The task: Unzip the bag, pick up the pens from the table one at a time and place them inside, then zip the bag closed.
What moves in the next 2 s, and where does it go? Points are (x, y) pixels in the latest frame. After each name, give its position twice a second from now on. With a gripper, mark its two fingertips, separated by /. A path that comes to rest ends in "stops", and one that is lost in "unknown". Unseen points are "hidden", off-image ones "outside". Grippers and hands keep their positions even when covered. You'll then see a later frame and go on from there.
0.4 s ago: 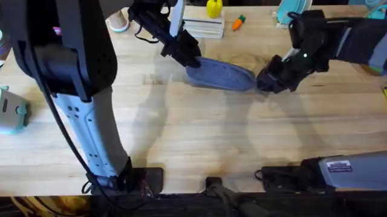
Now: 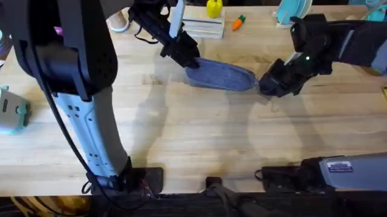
robot's left gripper: (201, 63)/(201, 63) (194, 62)/(194, 63) (194, 63)/(194, 63) (196, 54)/(192, 73) (190, 52)/(186, 72)
robot's right gripper: (266, 92)/(266, 92) (280, 61)/(300, 73) (300, 42)/(329, 61) (300, 42)/(330, 61) (304, 43)/(338, 56)

